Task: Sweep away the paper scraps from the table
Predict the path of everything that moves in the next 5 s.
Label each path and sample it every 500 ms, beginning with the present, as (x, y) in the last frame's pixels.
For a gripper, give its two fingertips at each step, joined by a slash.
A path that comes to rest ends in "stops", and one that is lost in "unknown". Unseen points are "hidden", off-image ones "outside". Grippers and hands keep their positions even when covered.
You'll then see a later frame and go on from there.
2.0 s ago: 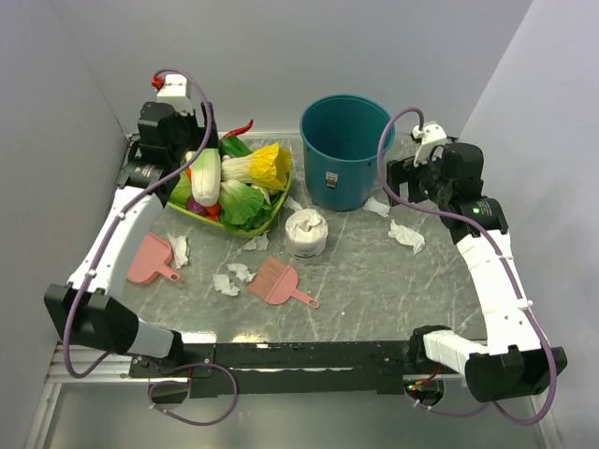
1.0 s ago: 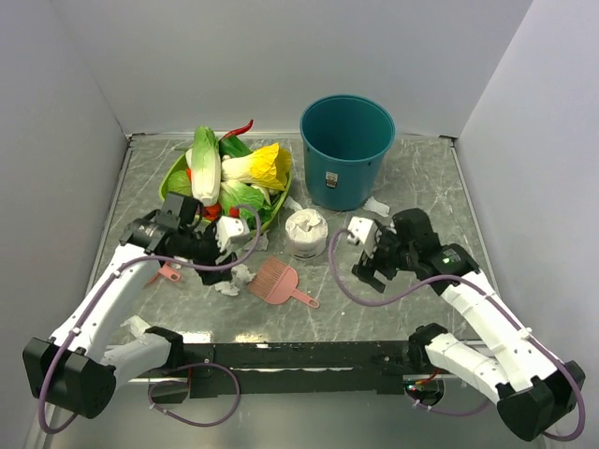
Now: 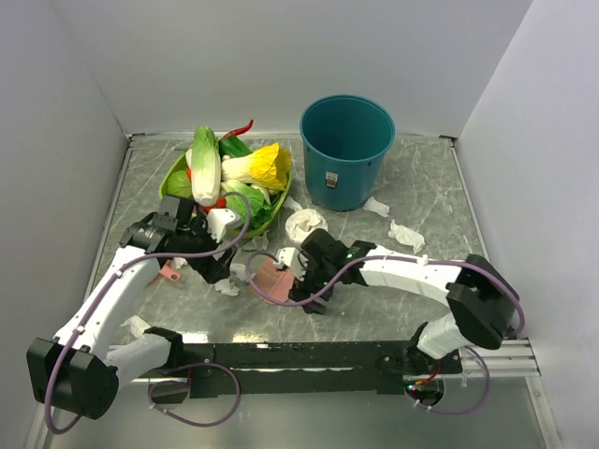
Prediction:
pink hand brush: (280, 283) (278, 284) (278, 284) (281, 290) (299, 266) (299, 259) (295, 248) (291, 242) (278, 222) (275, 218) (275, 215)
robot's left gripper: (211, 252)/(229, 274) (194, 238)/(218, 259) (192, 229)/(217, 250) (194, 218)/(218, 241) (243, 225)/(249, 260) (279, 243)/(270, 279) (289, 243)/(287, 260) (276, 234)/(276, 234) (268, 217)/(269, 217) (268, 212)/(268, 212) (270, 208)/(270, 209)
robot's right gripper: (305, 312)/(311, 287) (300, 310)/(310, 292) (302, 301)/(307, 292) (307, 299)/(307, 299) (329, 275)/(329, 272) (325, 272)/(325, 269) (318, 263)/(319, 261) (318, 225)/(324, 208) (312, 220)/(320, 196) (297, 213)/(299, 200) (293, 209)/(294, 204)

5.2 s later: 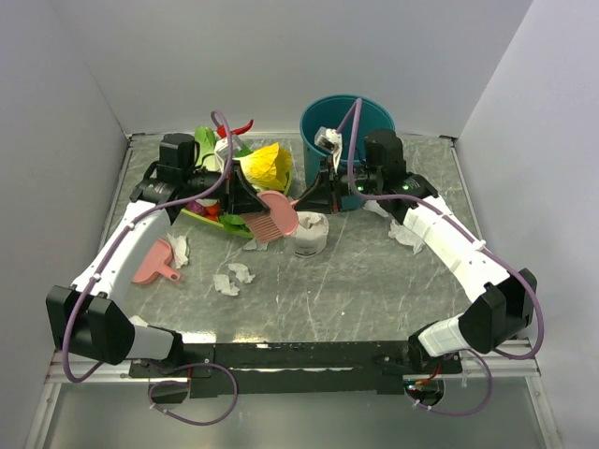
pink hand brush: (275, 214) (298, 213) (317, 215) (284, 225) (229, 254) (173, 283) (135, 301) (139, 304) (152, 309) (208, 318) (235, 282)
white paper scrap 1: (137, 326) (137, 326) hidden hidden hidden hidden (137, 326) (137, 326) (142, 327) (191, 332) (238, 312)
robot's left gripper: (270, 209)/(270, 209) (223, 189)/(243, 201) (145, 225)/(165, 225) (140, 209)/(169, 207) (112, 170)/(156, 178) (110, 169)/(158, 183) (121, 185)/(167, 200) (123, 192)/(169, 208) (128, 192)/(173, 211) (130, 190)/(174, 210) (106, 187)/(157, 200)
robot's right gripper: (293, 207)/(294, 205) (315, 208)/(316, 207) (341, 217)/(342, 216) (297, 220)/(297, 219) (233, 240)/(233, 239) (172, 277)/(173, 276) (147, 292)/(148, 291) (148, 295)/(149, 294) (159, 304)/(160, 303) (216, 307)/(216, 306) (270, 276)/(270, 275)

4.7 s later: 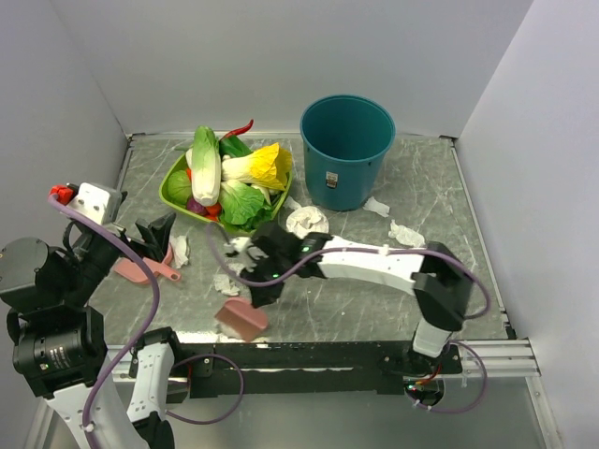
pink hand brush: (244, 315) (228, 255) (189, 240) (190, 241) (246, 254) (290, 264) (302, 265) (308, 259) (310, 255) stops
pink dustpan: (147, 260) (147, 260) (147, 260) (147, 260) (147, 260) (147, 260) (147, 262) (147, 262) (147, 271) (161, 272) (187, 272)
white paper scrap 1: (229, 329) (244, 298) stops
white paper scrap 2: (179, 250) (179, 250) (179, 250) (182, 253) (219, 261) (235, 265) stops
white paper scrap 3: (241, 272) (241, 272) (241, 272) (241, 272) (255, 274) (289, 276) (297, 276) stops
robot's left gripper: (129, 191)/(173, 210) (79, 190)/(135, 195) (56, 197)/(114, 194) (67, 202)/(122, 200) (88, 206)/(138, 208) (123, 256)/(161, 262) (145, 252)/(168, 253) (164, 253)/(174, 254) (170, 265)/(170, 265) (172, 272)/(172, 272) (186, 275)/(184, 292)
robot's right gripper: (254, 304)/(255, 303) (243, 248)/(243, 247) (200, 237)/(201, 236) (189, 230)/(190, 229) (251, 257)/(251, 256) (315, 268)/(315, 266) (323, 271)/(324, 269) (330, 264)/(331, 262) (329, 260)/(329, 258) stops

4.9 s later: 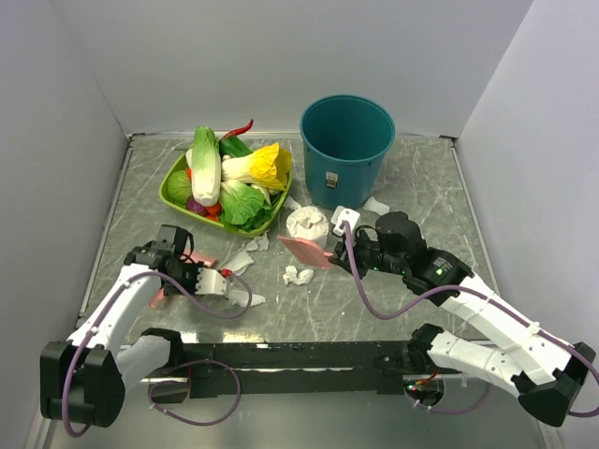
pink hand brush: (311, 253) (312, 249) (305, 243) (302, 231) (304, 227) (286, 241) (263, 253) (254, 260) (273, 277) (302, 286) (287, 267)
pink dustpan: (186, 271) (189, 273) (189, 273) (188, 272) (190, 270) (182, 269) (178, 279) (177, 286) (180, 285) (188, 292) (198, 293)
white paper scrap 2: (235, 265) (235, 265) (235, 265) (235, 265) (235, 265) (235, 265) (235, 265) (235, 266) (255, 278) (284, 288) (289, 288)
white paper scrap 3: (298, 276) (298, 276) (298, 276) (298, 276) (298, 276) (298, 276) (298, 276) (298, 276) hidden (320, 304) (320, 304)
white paper scrap 4: (223, 286) (223, 286) (223, 286) (223, 286) (223, 286) (223, 286) (223, 286) (223, 286) (235, 287) (251, 283) (253, 283)
white paper scrap 5: (256, 243) (256, 243) (256, 243) (256, 243) (256, 243) (256, 243) (256, 243) (259, 243) (266, 252) (269, 258) (269, 258)
robot's left gripper: (186, 280)/(184, 289) (166, 272)/(185, 293) (145, 293)/(170, 305) (148, 295)/(164, 303) (156, 294)/(162, 298) (140, 293)/(145, 299) (134, 305)/(140, 311) (134, 312)/(139, 318) (139, 304)/(144, 310) (144, 304)/(147, 311) (157, 299)/(159, 310)
robot's right gripper: (329, 257)/(330, 256) (332, 254)/(333, 252) (324, 247)/(324, 246) (318, 234)/(319, 233) (321, 223)/(321, 221) (307, 242)/(307, 241) (280, 260)/(279, 259) (271, 249)/(270, 248) (289, 270)/(288, 268) (340, 282)/(339, 280) (303, 264)/(303, 263)

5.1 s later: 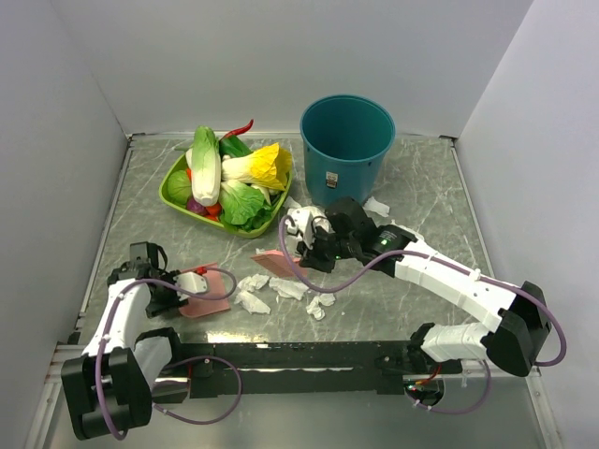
pink hand brush: (283, 263) (298, 270) (346, 266) (307, 250) (288, 243) hidden hidden hidden (269, 262) (257, 277) (264, 263)
pink dustpan: (200, 293) (198, 283) (198, 296) (199, 299) (208, 297) (213, 296) (213, 296) (211, 295) (213, 293) (219, 297) (221, 291)
white paper scrap 2: (289, 288) (294, 288) (340, 280) (345, 280) stops
white paper scrap 4: (253, 283) (253, 283) (253, 283) (253, 283) (253, 283) (253, 283) (253, 283) (253, 283) (249, 285) (231, 302) (227, 299)
white paper scrap 5: (269, 258) (269, 258) (269, 258) (269, 258) (269, 258) (269, 258) (269, 258) (269, 258) (262, 269) (243, 290) (241, 286)
robot's left gripper: (159, 297)/(162, 311) (160, 294)/(162, 301) (158, 304)/(159, 311) (160, 301)/(160, 309) (170, 301)/(170, 308) (175, 298)/(175, 306) (171, 286)/(174, 303) (164, 285)/(166, 305) (170, 294)/(171, 302) (179, 296)/(179, 303) (182, 289)/(182, 296)
robot's right gripper: (300, 263)/(300, 262) (315, 271)/(316, 270) (360, 269)/(361, 267) (320, 253)/(320, 251) (287, 239)/(288, 238) (292, 249)/(292, 248) (291, 256)/(292, 254) (290, 255)/(290, 253) (284, 265)/(285, 264) (268, 278)/(268, 277) (272, 264)/(272, 263)

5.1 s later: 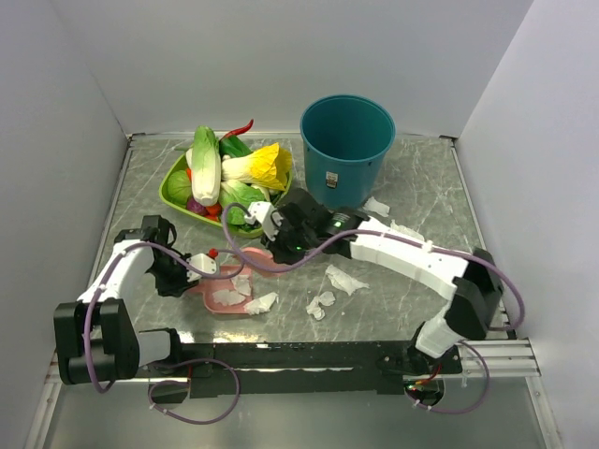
pink hand brush: (266, 259) (289, 285) (268, 279) (275, 258) (293, 239) (295, 246) (289, 230) (331, 182) (377, 168) (390, 211) (395, 224)
pink dustpan: (222, 290) (221, 296) (229, 297) (245, 287) (260, 271) (261, 275) (267, 256) (279, 223) (294, 169) (314, 107) (340, 99)
white paper scrap 1: (261, 303) (260, 304) (251, 303) (264, 286) (279, 265) (281, 269) (278, 252) (292, 219) (306, 166) (323, 104) (354, 110)
white paper scrap 4: (227, 297) (226, 304) (228, 304) (241, 295) (255, 280) (256, 285) (263, 269) (273, 237) (291, 184) (313, 124) (338, 115)
white paper scrap 5: (241, 284) (240, 291) (238, 292) (246, 281) (258, 265) (259, 269) (261, 252) (271, 221) (286, 168) (307, 109) (333, 104)
robot's left gripper: (181, 288)/(181, 295) (180, 290)/(179, 297) (186, 296)/(186, 304) (202, 283)/(203, 290) (215, 276)/(216, 283) (214, 282)/(215, 290) (220, 268)/(221, 276) (231, 243)/(234, 251) (246, 190)/(249, 198) (265, 133)/(270, 139) (294, 104)/(296, 112)
robot's right gripper: (276, 260)/(276, 259) (301, 284)/(302, 283) (267, 279)/(268, 278) (292, 254)/(293, 253) (311, 240)/(311, 239) (313, 247)/(314, 246) (306, 233)/(307, 231) (339, 180)/(340, 178) (403, 186)/(405, 185) (401, 227)/(402, 226) (403, 231)/(404, 230)

